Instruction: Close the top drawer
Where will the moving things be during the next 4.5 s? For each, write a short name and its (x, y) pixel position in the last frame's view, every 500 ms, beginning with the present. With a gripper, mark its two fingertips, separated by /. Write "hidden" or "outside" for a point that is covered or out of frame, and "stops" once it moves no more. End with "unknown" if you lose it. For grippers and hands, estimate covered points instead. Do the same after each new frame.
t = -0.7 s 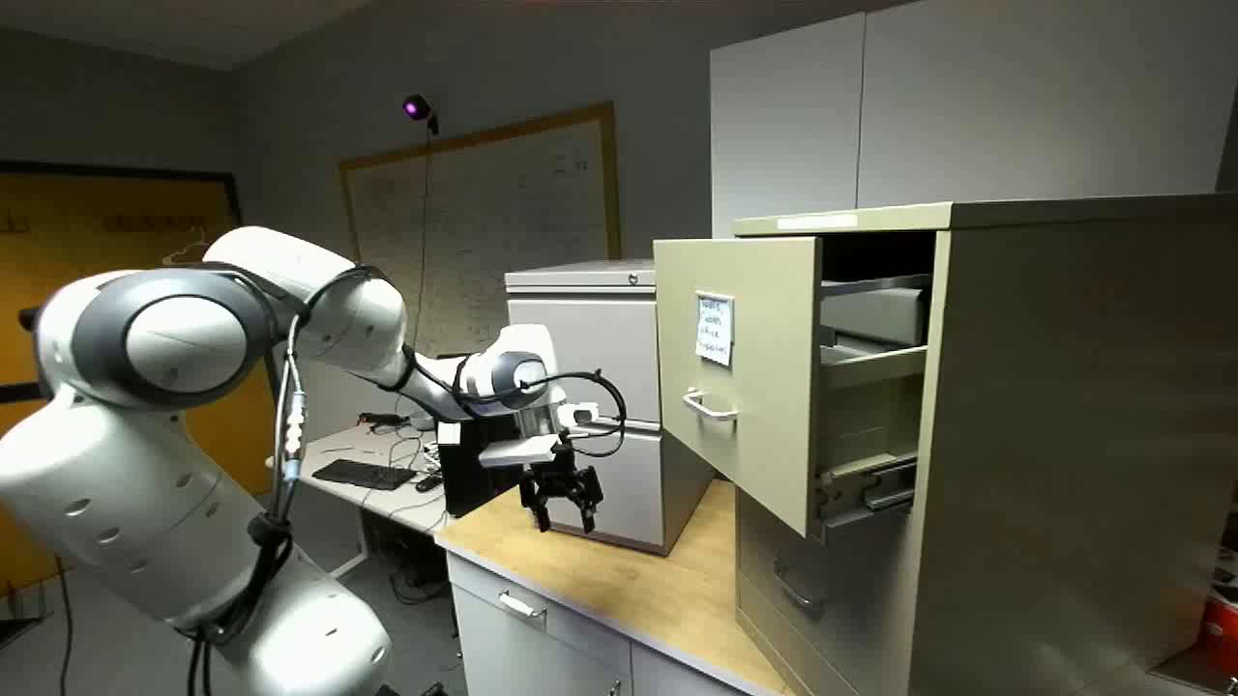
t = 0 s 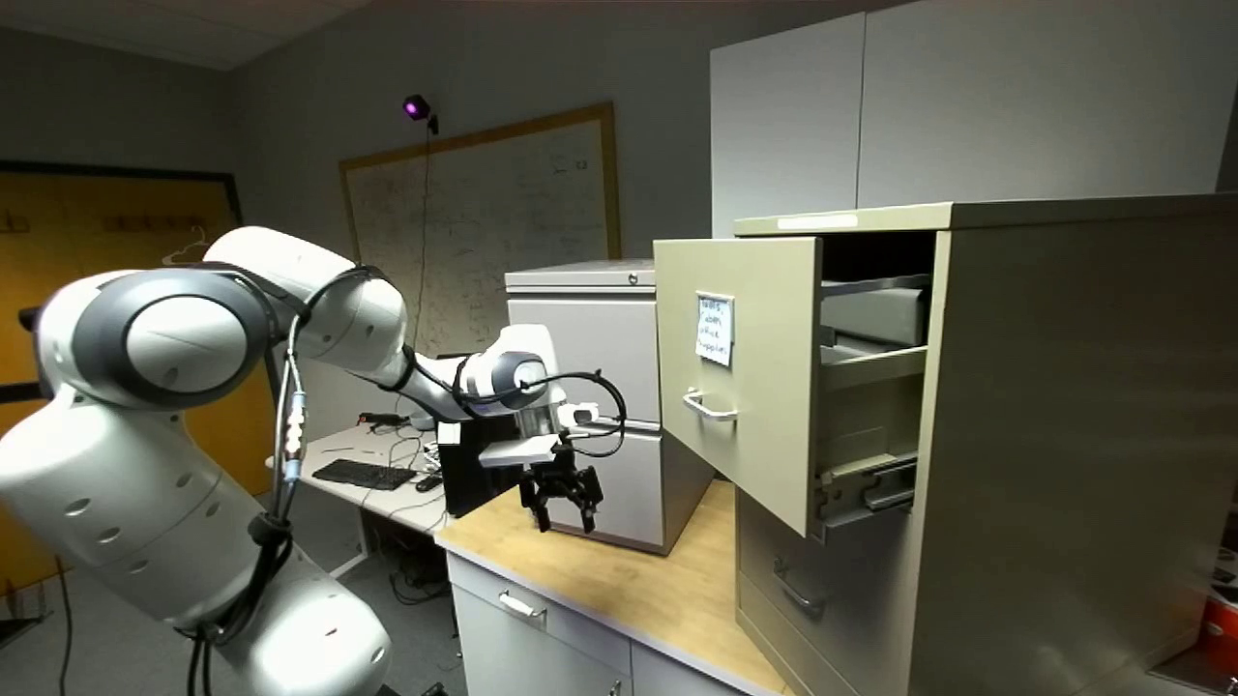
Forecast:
beige filing cabinet drawer: (783, 371) (783, 371) (783, 371) (783, 371) (783, 371) (783, 371) (786, 370) (795, 368) (806, 363) (817, 358)
gripper: (590, 529)/(548, 529) (590, 530)/(549, 529) (595, 503)/(559, 511) (600, 457)/(589, 466) (622, 418)/(622, 419) (637, 381)/(637, 381) (661, 347)/(661, 347) (684, 345)/(684, 346) (711, 346)/(710, 346) (727, 345)/(727, 345)

